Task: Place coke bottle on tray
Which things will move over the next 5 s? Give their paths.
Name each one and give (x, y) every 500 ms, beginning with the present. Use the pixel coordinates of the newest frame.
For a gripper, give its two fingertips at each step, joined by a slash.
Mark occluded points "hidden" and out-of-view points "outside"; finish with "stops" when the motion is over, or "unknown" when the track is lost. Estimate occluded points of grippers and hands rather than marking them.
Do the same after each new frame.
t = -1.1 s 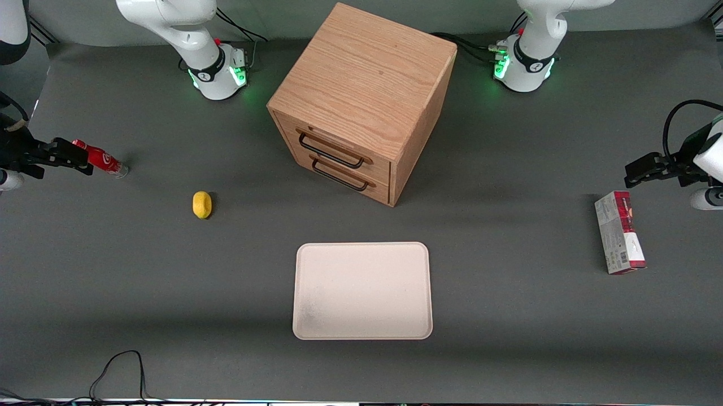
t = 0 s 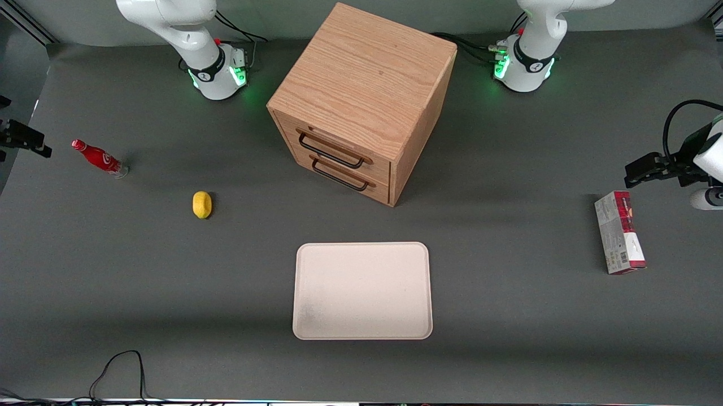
red coke bottle: (101, 158) (101, 158) (101, 158) (101, 158) (101, 158) (101, 158) (100, 158) (93, 159) (35, 152) (4, 144) (72, 191)
gripper: (8, 158)/(50, 154) (4, 123)/(44, 120) (2, 120)/(39, 116) (42, 140)/(74, 136) (64, 148)/(93, 145) (70, 150)/(97, 147) (80, 152)/(90, 150) (74, 152)/(84, 150) outside/(9, 140) outside (18, 197)/(36, 191)

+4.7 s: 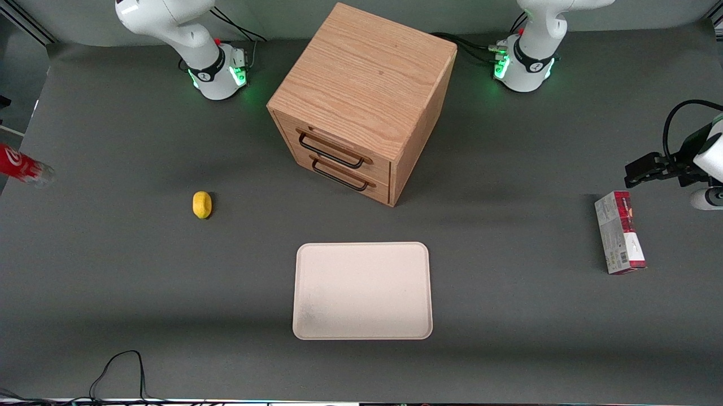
red coke bottle: (12, 162) (122, 216) (222, 239) (275, 245) (290, 260) (298, 277) (307, 295) (310, 301) stops
gripper: outside (85, 226)/(102, 220) (202, 239)/(217, 233) (265, 225)/(279, 219) (286, 274)/(298, 269) (298, 296)/(309, 291) (301, 296)/(312, 291) (292, 299)/(313, 290) (276, 291)/(312, 276) (228, 233)/(271, 219) (121, 199)/(166, 193)

